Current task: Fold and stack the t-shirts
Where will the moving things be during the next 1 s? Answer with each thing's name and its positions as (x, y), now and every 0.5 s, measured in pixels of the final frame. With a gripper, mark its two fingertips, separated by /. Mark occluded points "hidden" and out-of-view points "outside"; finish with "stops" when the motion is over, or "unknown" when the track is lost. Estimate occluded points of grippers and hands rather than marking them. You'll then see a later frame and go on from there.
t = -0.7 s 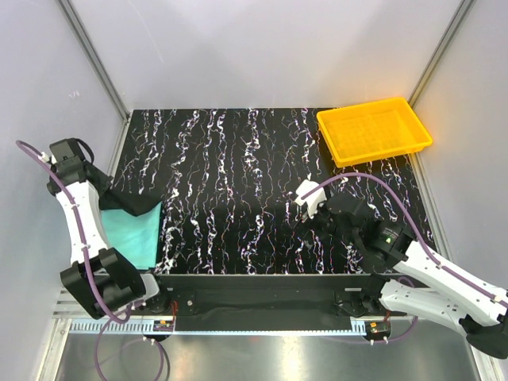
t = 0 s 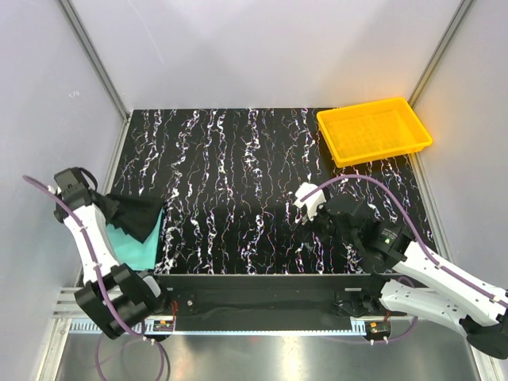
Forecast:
black folded t-shirt: (129, 216) (129, 228) (125, 232)
left gripper: (113, 206)/(110, 213) (125, 199)/(112, 217) (212, 218)/(194, 235)

